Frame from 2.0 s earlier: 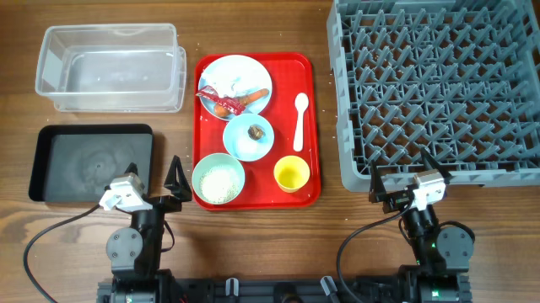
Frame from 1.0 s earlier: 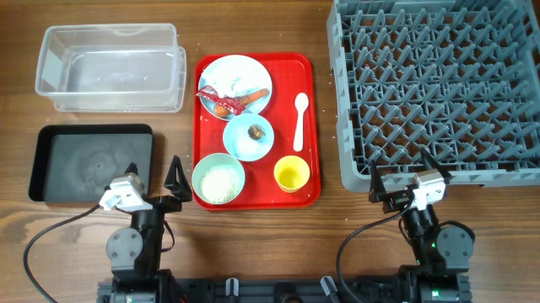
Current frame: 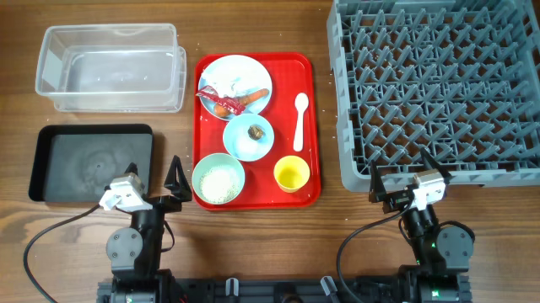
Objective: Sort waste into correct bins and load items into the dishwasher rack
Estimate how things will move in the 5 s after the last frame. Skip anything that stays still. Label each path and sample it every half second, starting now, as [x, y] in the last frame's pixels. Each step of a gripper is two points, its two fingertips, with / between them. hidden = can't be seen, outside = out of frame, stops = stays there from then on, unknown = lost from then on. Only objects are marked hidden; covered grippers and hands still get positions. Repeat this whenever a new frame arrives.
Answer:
crumpled white napkin: [234, 80] [234, 80] [234, 80] [234, 80] [234, 80] [234, 80] [234, 80] [235, 80] [241, 76] [214, 51] [168, 27]
red wrapper: [220, 99] [220, 99] [220, 99] [220, 99] [220, 99] [220, 99] [221, 99] [224, 100] [229, 98] [202, 83] [155, 66]
robot's left gripper: [134, 165]/[174, 158] [134, 165]/[174, 158] [137, 163]/[177, 158] [130, 152]/[175, 150] [131, 119]/[176, 106] [171, 69]/[213, 58] [203, 104]/[237, 85] [209, 94]/[241, 74] [228, 86]/[229, 86] [225, 65]/[225, 65] [124, 43]/[124, 43]
robot's right gripper: [372, 162]/[418, 150] [372, 162]/[418, 149] [373, 160]/[420, 148] [386, 148]/[440, 132] [383, 97]/[433, 82] [369, 93]/[409, 89] [368, 95]/[409, 92] [368, 97]/[409, 94] stops

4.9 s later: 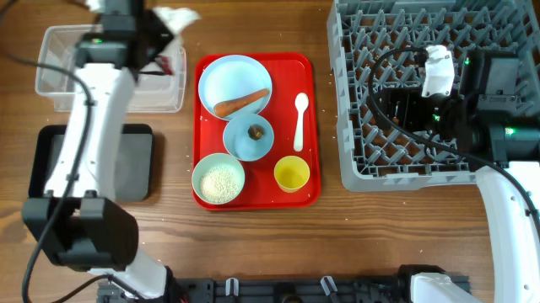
crumpled white napkin: [173, 20] [148, 55] [138, 69] [138, 69] [138, 69] [138, 69] [138, 69] hidden [138, 69] [138, 69] hidden
red wrapper: [162, 64] [127, 76] [113, 80] [113, 80] [113, 80] [113, 80] [113, 80] hidden [113, 80] stops
carrot: [240, 103] [240, 103] [240, 103] [240, 103] [240, 102] [237, 99] [223, 95] [180, 94] [98, 146] [101, 169] [105, 168]
robot's left gripper: [149, 38]/[149, 38] [101, 60]/[117, 40] [102, 63]/[133, 38] [188, 57]/[231, 65] [223, 82]/[253, 100] [230, 95]/[242, 102] [231, 96]/[235, 98] [190, 70]/[197, 70] [72, 143]/[77, 138] [102, 174]/[103, 168] [105, 178]/[107, 157]

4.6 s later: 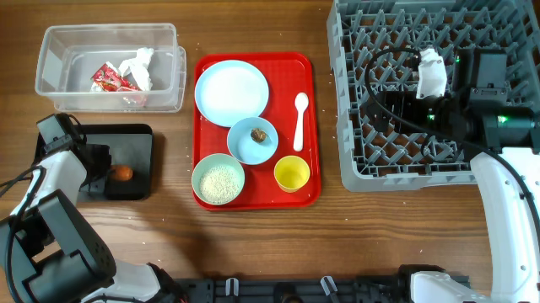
light blue bowl: [252, 141] [252, 141] [252, 141] [252, 141] [252, 141] [252, 141] [252, 138] [228, 134] [174, 138] [125, 146] [114, 137]
brown food scrap: [258, 135] [258, 135] [258, 135] [258, 135] hidden hidden hidden hidden hidden hidden [77, 177]
robot's left gripper: [103, 176]/[104, 167] [102, 176]/[105, 152] [102, 116]/[132, 91] [205, 103]/[247, 103] [223, 122]/[257, 131] [271, 123]/[292, 131] [276, 140]/[278, 140] [285, 130]/[285, 130] [166, 122]/[166, 122] [111, 136]/[111, 136] [98, 123]/[98, 123]
robot's right gripper: [365, 107]/[404, 106] [365, 104]/[404, 103] [366, 98]/[405, 97] [370, 100]/[411, 96] [366, 102]/[405, 100] stops

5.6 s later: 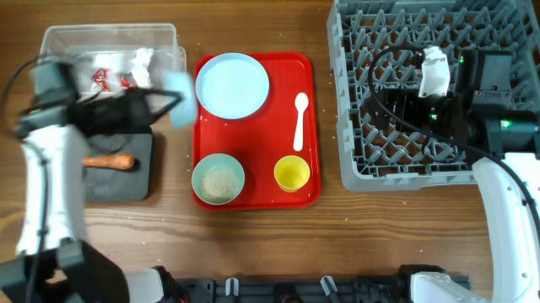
light blue bowl: [180, 99] hidden hidden hidden [252, 132] stops
green bowl: [219, 178] [219, 178] [219, 178] [219, 178] [216, 176] [208, 171] [156, 156] [142, 161] [131, 167] [104, 154] [98, 144]
white rice: [219, 184] [219, 184] [219, 184] [219, 184] [217, 182] [210, 177] [158, 161] [140, 168] [126, 178] [107, 181] [105, 183]
robot's left gripper: [178, 97]/[178, 97] [275, 127]/[275, 127] [252, 130]/[284, 137] [233, 166]/[259, 165] [242, 183]/[246, 183] [233, 171]/[233, 171] [182, 143]/[182, 143] [162, 150]/[162, 150] [139, 151]/[139, 151] [111, 142]/[111, 142] [105, 134]/[105, 134]

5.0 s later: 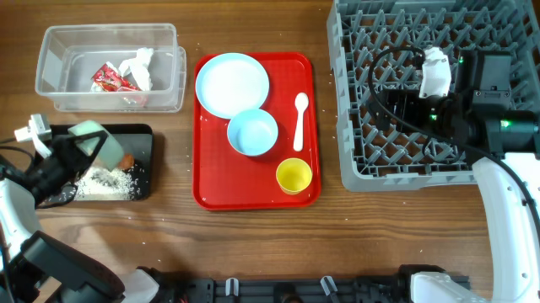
green bowl: [98, 144] [98, 139] [98, 137] [96, 140] [93, 144] [96, 149] [145, 155] [195, 160] [222, 171] [225, 175] [225, 175]
yellow cup: [294, 176] [294, 176] [294, 176] [294, 176] [294, 176] [294, 176] [294, 176] [294, 176] [294, 176] [294, 176] [290, 160]
robot's left gripper: [105, 134]/[105, 134] [104, 130]/[104, 130] [102, 126]/[102, 126] [85, 131]/[85, 131] [83, 130]/[83, 130] [86, 136]/[86, 136] [135, 113]/[135, 113] [236, 142]/[236, 142] [248, 175]/[254, 176] [244, 155]/[273, 159] [264, 151]/[291, 160]

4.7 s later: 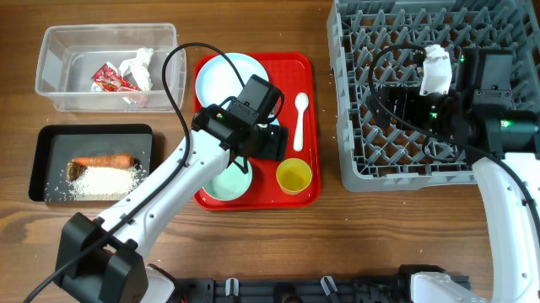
yellow cup: [294, 176] [288, 149] [283, 122] [278, 95] [279, 90] [281, 84] [287, 77] [343, 72] [303, 86] [293, 87] [293, 84]
robot's left gripper: [248, 140]/[281, 146] [267, 159]/[291, 168] [279, 171]/[279, 171] [267, 97]/[267, 97] [272, 91]/[272, 91] [272, 87]/[272, 87] [272, 87]/[274, 87] [270, 87]/[274, 87] [240, 97]/[258, 93] [245, 87]/[273, 88] [257, 9]/[294, 28]
robot's right gripper: [368, 100]/[407, 100] [368, 99]/[408, 98] [368, 99]/[408, 98] [353, 85]/[385, 78] [286, 98]/[299, 75] [277, 102]/[284, 86] [298, 87]/[306, 74] [348, 80]/[365, 78] [384, 110]/[407, 114] [375, 102]/[407, 107] [373, 103]/[406, 108]

